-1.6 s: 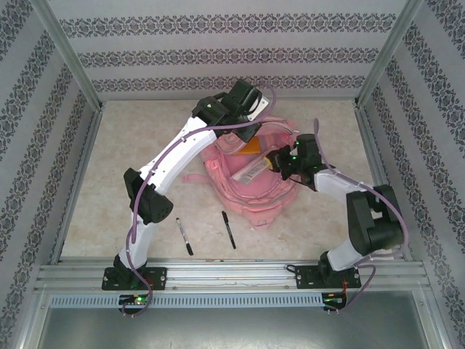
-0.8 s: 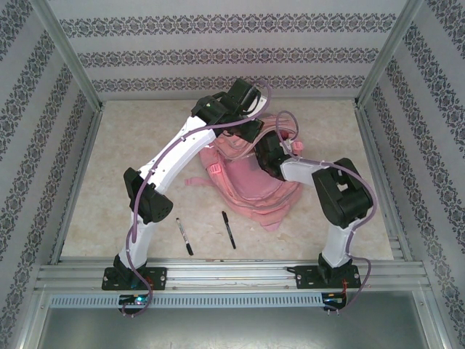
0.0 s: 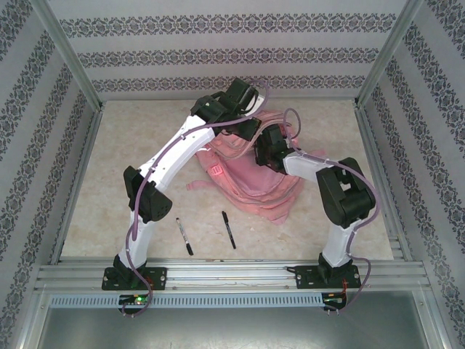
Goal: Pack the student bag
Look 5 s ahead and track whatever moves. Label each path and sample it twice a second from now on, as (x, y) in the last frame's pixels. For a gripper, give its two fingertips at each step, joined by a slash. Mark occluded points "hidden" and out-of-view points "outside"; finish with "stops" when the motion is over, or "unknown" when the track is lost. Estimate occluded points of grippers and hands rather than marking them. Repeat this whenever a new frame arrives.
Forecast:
pink backpack: (253, 166) (253, 165) (252, 164) (252, 163) (252, 163) (243, 158) (235, 154) stops
robot's left gripper: (251, 129)/(251, 129) (250, 130)/(256, 133) (223, 140)/(241, 146) (211, 149)/(226, 149) (206, 159)/(220, 157) (197, 178)/(209, 174) (201, 175)/(201, 175) (206, 170)/(206, 170) (208, 175)/(208, 174) stops
robot's right gripper: (256, 139)/(258, 152) (269, 157)/(272, 170) (302, 178)/(309, 188) (265, 176)/(274, 179) (266, 177)/(273, 178) (257, 152)/(262, 153) (243, 148)/(251, 150) (211, 184)/(220, 187) (213, 181)/(222, 183) (216, 181)/(221, 183) (217, 183)/(220, 184)

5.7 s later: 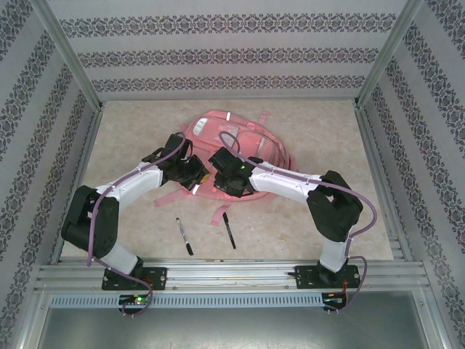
pink backpack: (238, 156) (238, 156) (238, 156) (237, 156) (236, 155) (241, 156) (241, 156) (241, 156) (229, 154) (225, 154) (225, 153)
robot's left gripper: (207, 176)/(207, 176) (207, 176)/(207, 176) (207, 176)/(207, 176) (206, 177)/(207, 177) (207, 177)/(207, 177) (203, 175)/(203, 175) (194, 183)/(208, 163) (197, 172)/(197, 172) (186, 170)/(186, 170) (180, 167)/(180, 166) (181, 168)/(181, 167)
robot's right gripper: (221, 185)/(225, 187) (214, 188)/(221, 192) (212, 183)/(219, 186) (215, 184)/(220, 187) (216, 185)/(218, 186) (224, 184)/(224, 185) (220, 186)/(220, 186) (228, 187)/(228, 187) (263, 186)/(263, 186) (260, 180)/(264, 184) (226, 197)/(238, 201)

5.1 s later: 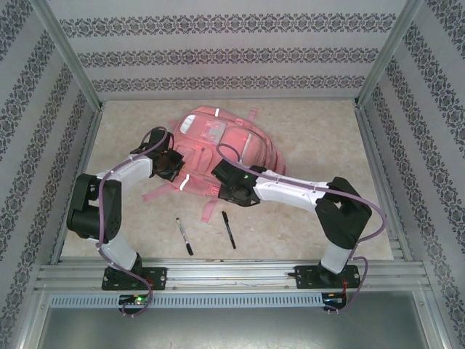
pink backpack: (225, 153) (225, 153) (223, 152) (221, 150) (220, 150) (221, 150) (219, 150) (215, 151) (211, 152) (211, 149) (223, 149)
robot's left gripper: (181, 168)/(182, 168) (182, 169)/(182, 169) (181, 169)/(182, 169) (179, 165)/(180, 164) (184, 138)/(185, 138) (161, 147)/(171, 139) (177, 179)/(188, 168) (174, 174)/(182, 162) (182, 168)/(182, 168) (175, 161)/(175, 161) (178, 141)/(182, 137)
robot's right gripper: (226, 194)/(237, 197) (222, 190)/(230, 192) (229, 193)/(230, 193) (242, 187)/(242, 187) (251, 175)/(251, 175) (223, 177)/(223, 177) (203, 179)/(203, 179) (192, 180)/(192, 180) (193, 181)/(193, 181) (239, 174)/(239, 174) (230, 172)/(230, 172)

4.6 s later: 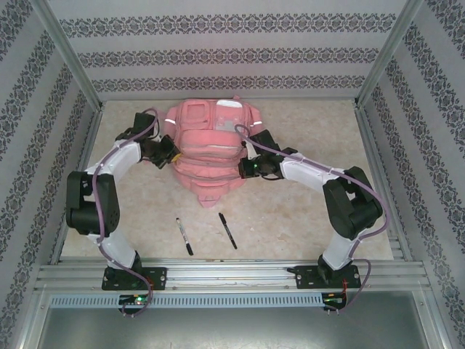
pink backpack: (212, 148) (226, 149) (222, 148) (221, 148) (221, 147) (223, 146) (225, 146) (228, 147) (228, 147) (228, 146) (227, 158)
robot's left gripper: (177, 155)/(177, 155) (175, 144)/(181, 137) (168, 166)/(180, 152) (185, 161)/(185, 160) (184, 159)/(184, 159) (181, 159)/(191, 153) (201, 148)/(214, 152) (219, 155)/(232, 167) (216, 161)/(227, 174) (219, 168)/(219, 169) (226, 166)/(226, 166)
robot's right gripper: (242, 170)/(242, 170) (222, 178)/(222, 178) (203, 178)/(203, 178) (201, 178)/(201, 178) (251, 166)/(251, 166) (271, 156)/(284, 157) (302, 139)/(330, 142) (283, 169)/(303, 172) (278, 177)/(295, 180) (274, 175)/(289, 176) (245, 182)/(251, 169)

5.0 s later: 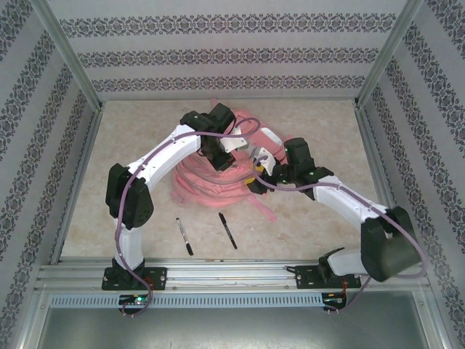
pink backpack: (227, 158) (228, 161) (229, 161) (231, 160) (232, 160) (232, 159) (234, 160) (235, 159) (236, 157) stops
robot's left gripper: (226, 166)/(226, 166) (230, 170)/(230, 170) (233, 169)/(233, 169) (236, 169)/(236, 169) (235, 169)/(235, 169) (235, 168)/(235, 168) (236, 168)/(236, 168) (236, 164)/(236, 164) (237, 166)/(237, 166) (242, 160)/(242, 160) (243, 160)/(243, 160)
robot's right gripper: (245, 182)/(251, 169) (243, 172)/(246, 166) (243, 172)/(244, 169) (243, 177)/(245, 171) (243, 174)/(243, 174) (246, 178)/(248, 170) (245, 178)/(246, 173) (237, 181)/(237, 181) (221, 190)/(225, 188) (244, 179)/(247, 185) (249, 156)/(252, 165)

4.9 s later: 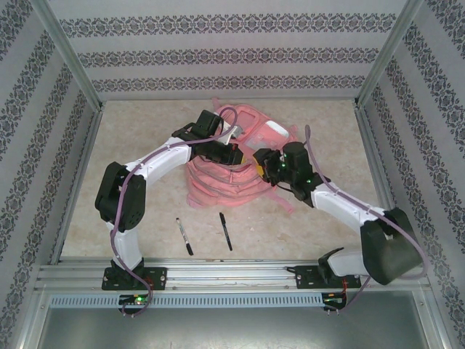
pink backpack: (237, 156) (236, 154) (238, 154) (238, 154) (236, 154) (226, 154) (226, 154) (228, 152) (229, 149) stops
robot's left gripper: (243, 161)/(243, 161) (241, 162)/(241, 162) (217, 167)/(228, 170) (223, 177)/(230, 177) (222, 174)/(223, 174) (221, 170)/(221, 170) (235, 167)/(235, 167) (240, 163)/(240, 163) (247, 162)/(247, 162) (233, 167)/(233, 167) (205, 163)/(206, 163)
robot's right gripper: (253, 157)/(256, 166) (244, 161)/(244, 162) (244, 163)/(244, 163) (241, 165)/(241, 165) (249, 163)/(249, 163) (250, 154)/(251, 156) (257, 153)/(263, 164) (255, 155)/(262, 166) (250, 151)/(257, 165) (252, 161)/(253, 162) (259, 155)/(259, 155)

